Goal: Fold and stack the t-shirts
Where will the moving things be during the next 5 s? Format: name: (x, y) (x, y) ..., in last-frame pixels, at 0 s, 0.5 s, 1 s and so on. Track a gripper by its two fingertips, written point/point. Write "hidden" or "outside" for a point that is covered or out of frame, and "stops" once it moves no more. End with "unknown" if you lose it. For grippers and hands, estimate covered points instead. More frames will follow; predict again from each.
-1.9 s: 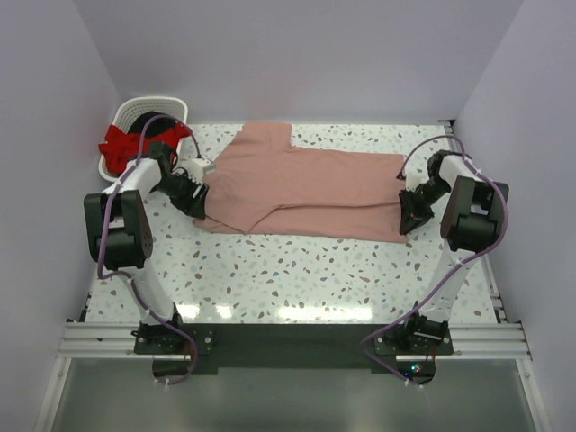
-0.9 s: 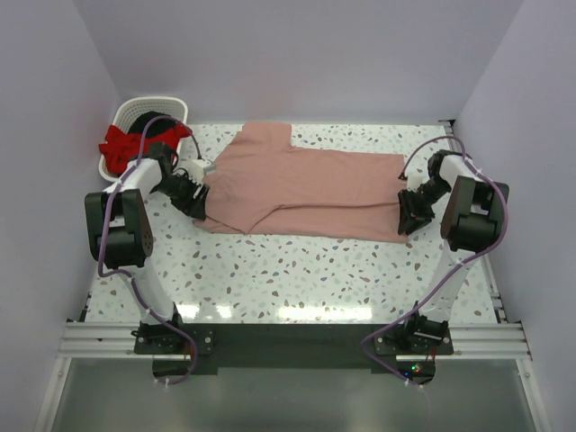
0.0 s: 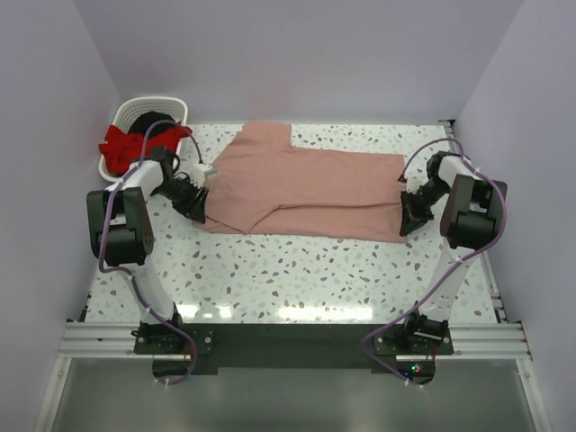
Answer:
robot's left gripper: (199, 218)/(206, 222) (201, 219)/(201, 219) (199, 235)/(199, 235) (197, 221)/(204, 228) (240, 219)/(248, 229) (252, 230)/(259, 238) (256, 234)/(256, 234) (266, 197)/(266, 197) (251, 194)/(259, 201) (224, 227)/(234, 232) (226, 234)/(237, 238)
robot's right gripper: (401, 235)/(401, 235) (407, 232)/(407, 232) (411, 245)/(411, 245) (408, 242)/(415, 242) (406, 231)/(411, 231) (400, 238)/(404, 238) (399, 240)/(403, 240) (399, 243)/(404, 243) (399, 243)/(404, 243) (396, 240)/(401, 240) (396, 240)/(401, 240)

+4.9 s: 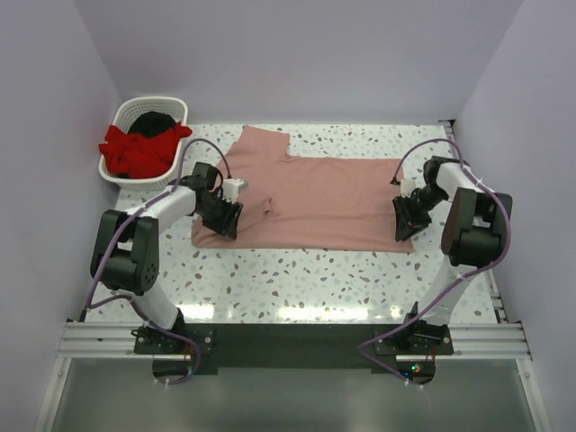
robot's left gripper: (225, 233)/(236, 238) (232, 232)/(233, 233) (234, 207)/(234, 207) (236, 182)/(236, 182) (221, 180)/(230, 181) (240, 195)/(250, 199) (250, 201)/(252, 202) (259, 176)/(264, 180) (220, 177)/(230, 181) (207, 220)/(215, 224) (204, 216)/(217, 223)

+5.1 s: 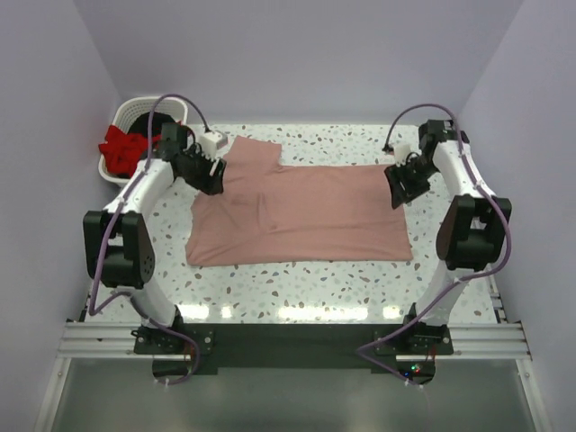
pink t-shirt: (296, 209) (296, 209) (296, 209) (296, 209) (296, 209) (296, 209) (296, 206) (296, 200) (298, 207) (299, 216) (299, 223)
robot's left gripper: (207, 183)/(223, 191) (217, 144)/(234, 149) (219, 149)/(236, 153) (221, 143)/(237, 146) (223, 149)/(239, 152) (231, 144)/(244, 148) (243, 144)/(243, 144) (232, 121)/(232, 121) (224, 153)/(224, 153) (219, 189)/(219, 189) (216, 215)/(216, 215)
robot's right gripper: (393, 207)/(403, 203) (388, 168)/(396, 165) (386, 165)/(396, 161) (388, 164)/(388, 164) (388, 164)/(388, 164) (388, 165)/(388, 165) (389, 169)/(389, 169) (396, 153)/(396, 153) (399, 172)/(399, 172) (399, 176)/(399, 176) (397, 190)/(397, 190)

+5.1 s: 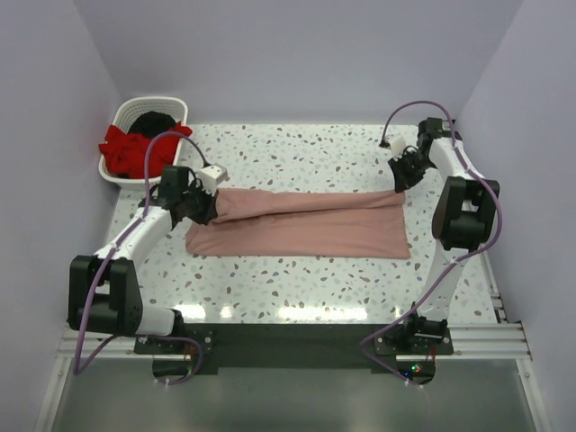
robot's left gripper: (216, 215)/(216, 215) (216, 217)/(216, 217) (210, 227)/(217, 233) (221, 194)/(231, 203) (262, 195)/(269, 208) (270, 206)/(274, 217) (272, 211)/(273, 214) (271, 210)/(273, 215) (271, 210)/(273, 214) (267, 218)/(268, 221) (265, 222)/(267, 231)
robot's right gripper: (397, 190)/(397, 190) (397, 195)/(399, 194) (398, 204)/(404, 196) (390, 194)/(396, 188) (393, 200)/(396, 197) (396, 201)/(396, 201) (395, 201)/(399, 196) (393, 200)/(397, 195) (395, 200)/(395, 200) (401, 212)/(402, 212) (402, 215)/(406, 208)

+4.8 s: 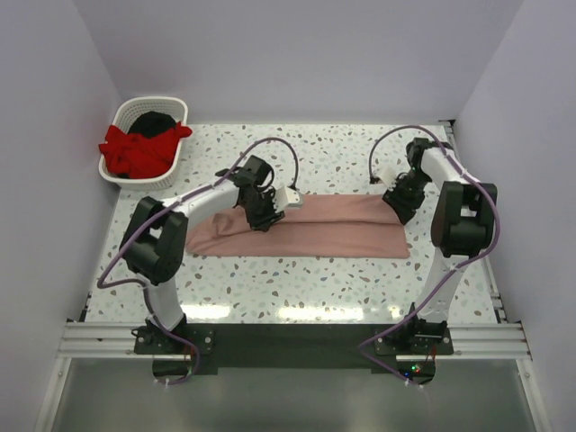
robot's left gripper: (265, 222)/(267, 230) (250, 209)/(254, 218) (210, 207)/(220, 215) (209, 218)/(220, 225) (212, 205)/(223, 213) (218, 215)/(229, 223) (218, 216)/(229, 224) (218, 217)/(228, 225) (217, 217)/(228, 225) (222, 220)/(223, 221) (222, 197)/(222, 197)
robot's right gripper: (402, 223)/(407, 216) (397, 209)/(402, 202) (351, 207)/(357, 202) (276, 199)/(284, 195) (306, 211)/(315, 203) (379, 218)/(385, 210) (393, 225)/(397, 218) (393, 226)/(395, 220) (392, 229)/(395, 222) (394, 222)/(395, 221) (395, 203)/(395, 203)

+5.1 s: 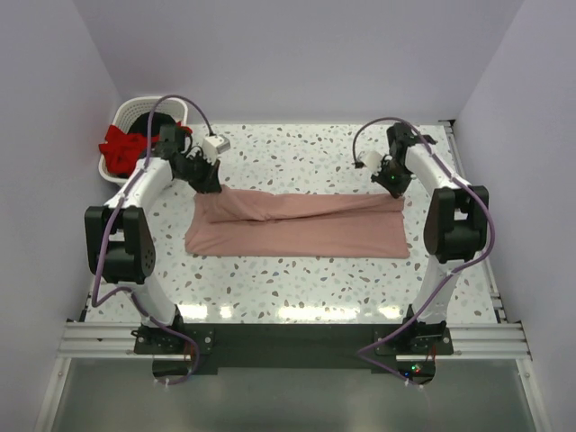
pink t-shirt: (298, 224) (298, 206) (298, 208) (298, 218) stops
robot's left gripper: (221, 190)/(221, 190) (216, 146)/(216, 146) (213, 147)/(213, 147) (212, 173)/(212, 173) (212, 195)/(212, 195) (217, 225)/(218, 227) (219, 207)/(224, 217) (227, 202)/(234, 208) (214, 226)/(221, 233) stops
robot's right gripper: (395, 196)/(395, 196) (398, 165)/(398, 165) (399, 166)/(399, 166) (396, 182)/(396, 182) (395, 206)/(395, 206) (395, 215)/(397, 208) (390, 205)/(395, 197) (359, 196)/(364, 191) (262, 193)/(269, 187) (249, 200)/(256, 195) (241, 202)/(245, 199)

